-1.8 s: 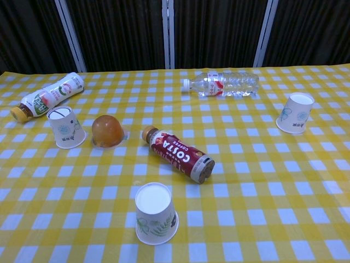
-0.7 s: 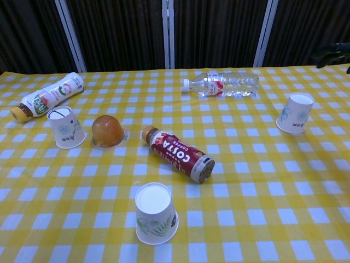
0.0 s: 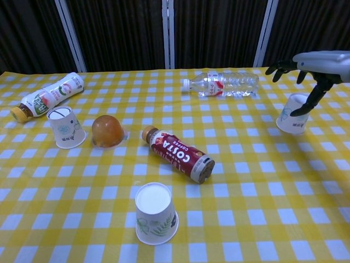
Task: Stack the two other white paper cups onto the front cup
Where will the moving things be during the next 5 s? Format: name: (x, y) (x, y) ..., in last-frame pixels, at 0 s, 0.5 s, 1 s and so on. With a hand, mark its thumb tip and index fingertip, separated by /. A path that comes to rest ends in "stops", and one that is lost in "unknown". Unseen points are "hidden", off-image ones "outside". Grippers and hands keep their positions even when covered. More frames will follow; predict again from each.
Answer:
white paper cup with blue flower: (295, 113) (295, 113) (293, 105) (279, 100) (235, 115) (186, 151) (164, 176) (153, 196) (155, 209) stops
right robot hand: (290, 115)/(266, 73) (293, 115)/(274, 87) (291, 105)/(277, 87) (280, 101)/(260, 84) (241, 120)/(208, 100) (191, 160)/(153, 141) (168, 185)/(123, 167) (166, 199)/(84, 160) (199, 181)/(98, 128) (320, 135)/(250, 66) outside

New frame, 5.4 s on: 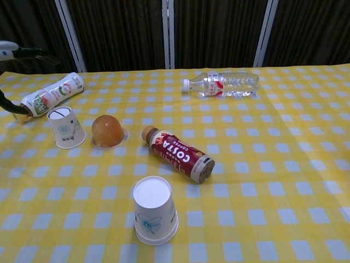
white paper cup with black-marked base: (66, 128) (65, 128) (64, 118) (78, 109) (112, 133) (136, 157) (138, 173) (145, 183) (147, 181) (147, 181) (148, 185)
left robot hand: (28, 113)/(60, 62) (52, 128)/(75, 94) (54, 121)/(67, 98) (65, 113)/(79, 87) (92, 136)/(116, 105) (114, 161)/(143, 129) (111, 177)/(159, 136) (108, 182)/(181, 121) (106, 152)/(173, 102) (106, 124)/(165, 111) (111, 144)/(175, 133)

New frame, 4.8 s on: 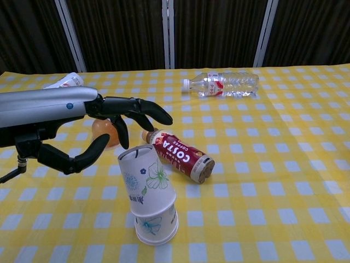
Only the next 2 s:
white paper cup with black-marked base: (147, 181) (149, 190) (155, 211) stops
left robot hand: (108, 135)/(172, 123) (115, 158)/(180, 148) (127, 186)/(190, 179) (132, 175)/(193, 167) (46, 143)/(84, 87)

